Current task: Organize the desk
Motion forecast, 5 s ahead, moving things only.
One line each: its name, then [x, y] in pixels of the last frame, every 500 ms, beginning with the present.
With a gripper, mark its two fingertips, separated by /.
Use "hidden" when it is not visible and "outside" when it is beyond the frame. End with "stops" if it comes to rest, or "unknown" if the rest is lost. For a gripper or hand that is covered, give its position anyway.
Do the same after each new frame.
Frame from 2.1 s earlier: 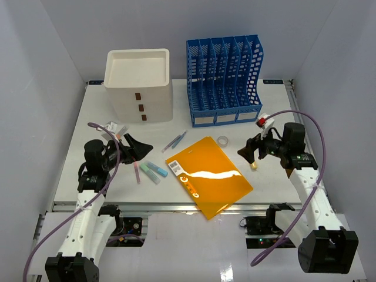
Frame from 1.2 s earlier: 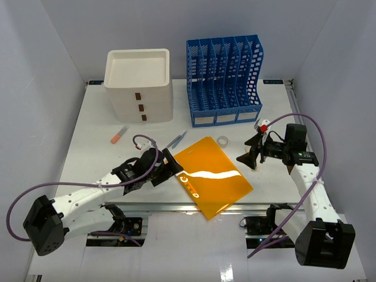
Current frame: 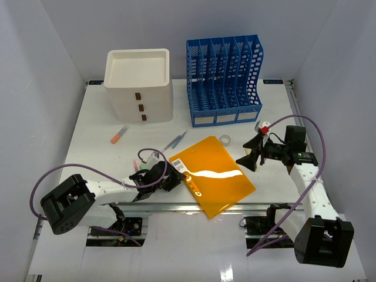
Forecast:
robot's left gripper: [180, 181]/[185, 176] [181, 181]/[188, 175] [182, 181]/[189, 174] [182, 182]/[189, 174] [182, 183]/[189, 175] [184, 185]/[191, 177] [185, 188]/[192, 180] [185, 189]/[192, 181] [187, 190]/[195, 182] [190, 191]/[197, 184] [189, 192]/[197, 185]
robot's right gripper: [236, 160]/[242, 146] [222, 178]/[225, 160] [227, 207]/[216, 188] [221, 217]/[210, 199] [219, 213]/[209, 195] [218, 211]/[213, 203] [221, 211]/[212, 195] [222, 211]/[214, 198] [220, 207]/[214, 196] [220, 205]/[215, 196] [219, 203]/[217, 200]

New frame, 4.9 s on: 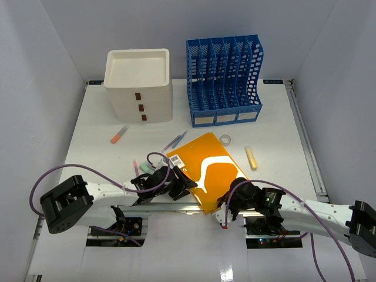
orange folder: [209, 172] [207, 169] [206, 168] [206, 167] [207, 168] [207, 167] [207, 165] [204, 158] [202, 151] [202, 152] [201, 157]
robot's left gripper: [189, 192]/[197, 184] [189, 198]/[199, 189] [194, 194]/[203, 185] [195, 186]/[197, 183] [194, 184]/[196, 182] [191, 184]/[193, 183] [188, 182]/[191, 183] [185, 178]/[188, 179] [186, 170]/[190, 171] [187, 165]/[190, 167] [180, 162]/[183, 164]
robot's right gripper: [220, 204]/[217, 200] [216, 199]/[215, 197] [214, 196]/[214, 195] [213, 197]/[213, 195] [215, 194]/[211, 183] [220, 151]/[225, 134] [218, 148]/[223, 133] [224, 135]/[227, 122] [210, 124]/[218, 112] [211, 114]/[225, 105] [225, 130]/[230, 119]

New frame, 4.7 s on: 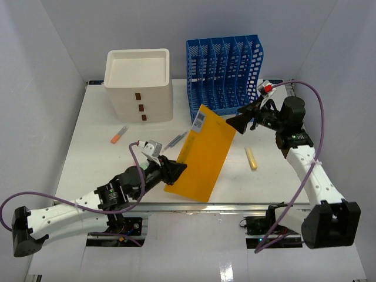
orange folder: [201, 155] [201, 159] [200, 163] [201, 166] [204, 167] [206, 170] [206, 175] [193, 174] [189, 163] [191, 144] [192, 131]
robot's left gripper: [183, 162]/[187, 164] [180, 165]/[183, 167] [180, 169]/[183, 171] [180, 172]/[183, 174] [180, 172]/[183, 174] [186, 166]/[192, 171] [200, 163]/[202, 165] [184, 163]/[186, 165] [185, 155]/[188, 157] [179, 131]/[182, 132] [186, 121]/[190, 122]
robot's right gripper: [225, 120]/[236, 110] [226, 138]/[229, 126] [226, 133]/[224, 115] [214, 137]/[208, 126] [210, 138]/[209, 137] [210, 144]/[210, 144] [211, 147]/[211, 146] [217, 141]/[208, 128] [212, 115]/[201, 96] [204, 98]/[215, 77] [201, 96]/[218, 89]

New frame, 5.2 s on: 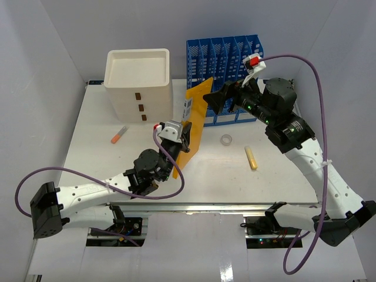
orange folder: [192, 127] [193, 131] [195, 133] [199, 132] [202, 127] [205, 127] [206, 126] [201, 121] [198, 107] [225, 70] [245, 53]
robot's left gripper: [187, 120]/[191, 122] [187, 130]/[191, 132] [194, 136]/[197, 138] [207, 131]/[209, 133] [209, 130]/[212, 132] [211, 131]/[213, 133] [216, 129]/[219, 130] [215, 128]/[218, 130] [200, 129]/[219, 138] [168, 128]/[186, 136] [164, 149]/[180, 156]
robot's right gripper: [204, 95]/[221, 88] [204, 103]/[220, 93] [202, 112]/[216, 106] [222, 119]/[240, 117] [222, 125]/[236, 127] [218, 120]/[227, 122] [221, 120]/[226, 121] [221, 118]/[222, 118] [221, 112]/[221, 112] [246, 80]/[246, 80] [267, 61]/[267, 61]

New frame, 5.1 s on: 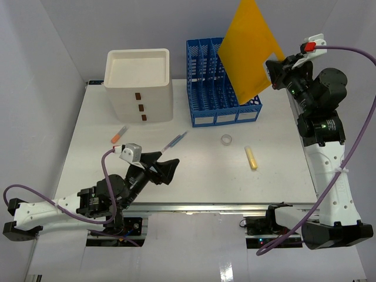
orange folder: [249, 51] [254, 51] [260, 48] [256, 50] [251, 55] [246, 59] [244, 58] [242, 61] [237, 69] [236, 72] [236, 73]
robot's left gripper: [163, 152]/[179, 159] [162, 158]/[179, 165] [162, 158]/[179, 165] [163, 159]/[180, 166] [162, 159]/[179, 166] [164, 160]/[181, 167] [165, 161]/[181, 167] [166, 162]/[182, 168] [168, 165]/[185, 170] [168, 166]/[185, 171] [162, 150]/[180, 150]
robot's right gripper: [269, 61]/[269, 60] [272, 61]/[272, 61] [278, 60]/[278, 60] [273, 61]/[273, 61] [268, 60]/[268, 60] [258, 64]/[258, 64] [255, 63]/[255, 63] [251, 68]/[252, 68] [244, 73]/[245, 73] [234, 81]/[245, 77] [235, 86]/[250, 75]

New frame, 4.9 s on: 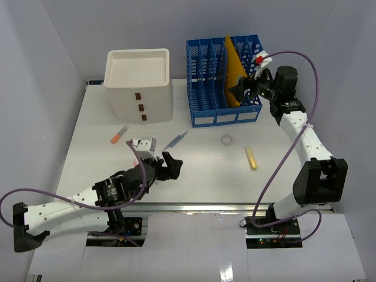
white drawer with brown handle: [139, 80] [139, 80] [139, 80] [139, 80] [139, 80] [139, 81] [138, 85] [138, 97] [137, 101] stops
robot's left gripper: [164, 159]/[181, 160] [146, 131]/[163, 127] [133, 118]/[149, 113] [134, 104]/[142, 102] [134, 99]/[140, 97] [138, 98]/[138, 98] [137, 103]/[137, 103] [135, 116]/[135, 116] [133, 120]/[138, 120] [124, 121]/[139, 119] [118, 136]/[136, 133]
robot's right gripper: [230, 88]/[245, 78] [252, 91]/[267, 77] [229, 142]/[232, 123] [226, 158]/[228, 141] [227, 160]/[228, 142] [227, 161]/[228, 143] [227, 162]/[228, 144] [227, 163]/[228, 146] [226, 165]/[228, 148] [227, 165]/[229, 148] [229, 163]/[234, 147]

